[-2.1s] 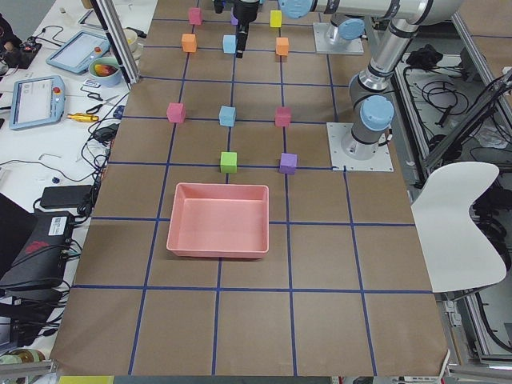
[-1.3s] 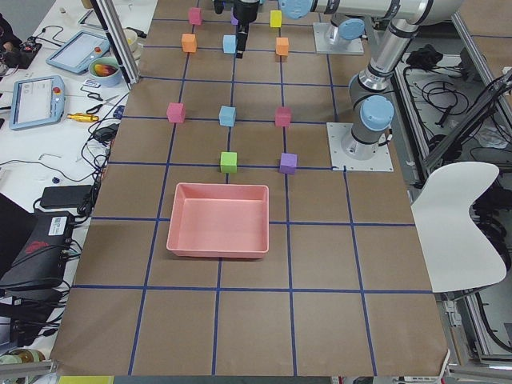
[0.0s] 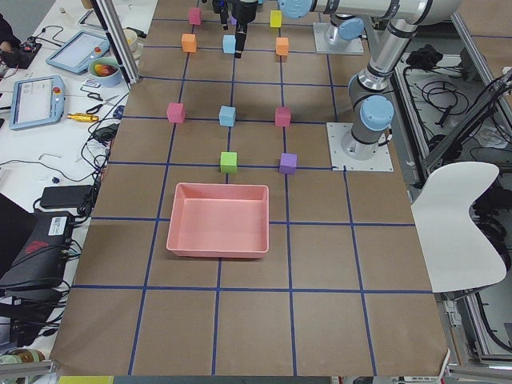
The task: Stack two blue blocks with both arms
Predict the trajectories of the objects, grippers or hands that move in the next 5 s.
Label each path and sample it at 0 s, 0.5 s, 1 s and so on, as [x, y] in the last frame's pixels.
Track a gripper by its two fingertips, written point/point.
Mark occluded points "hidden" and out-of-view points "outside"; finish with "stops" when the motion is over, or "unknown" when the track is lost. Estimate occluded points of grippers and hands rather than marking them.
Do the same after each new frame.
light blue block: [230, 44] [230, 44] [230, 44] [228, 43] [224, 41] [220, 38] [213, 48] [207, 63] [209, 74] stops
left gripper: [226, 30]/[226, 24] [227, 36]/[227, 30] [228, 42]/[228, 37] [227, 45]/[227, 39] [223, 43]/[223, 37] [219, 41]/[219, 35] [212, 50]/[212, 44] [206, 65]/[206, 59] [206, 76]/[208, 70] [205, 72]/[208, 64] [203, 61]/[207, 52]
right gripper: [238, 58]/[238, 50] [238, 58]/[238, 51] [238, 58]/[238, 51] [238, 59]/[238, 51] [238, 59]/[238, 52] [238, 60]/[238, 53] [234, 73]/[234, 66] [230, 93]/[230, 84] [229, 106]/[229, 97] [228, 111]/[228, 102] [227, 115]/[227, 107]

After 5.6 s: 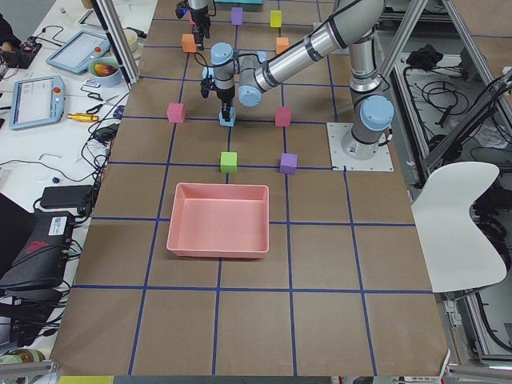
light blue block: [227, 116] [221, 97] [214, 79] [209, 64] stops
right gripper: [226, 120]/[226, 112] [220, 101]/[220, 93] [213, 82]/[214, 75] [208, 66]/[209, 60] [207, 66]/[208, 59] [208, 68]/[209, 61] [211, 68]/[211, 60] [220, 63]/[218, 56] [228, 58]/[224, 52] [234, 57]/[231, 50] [237, 57]/[237, 50]

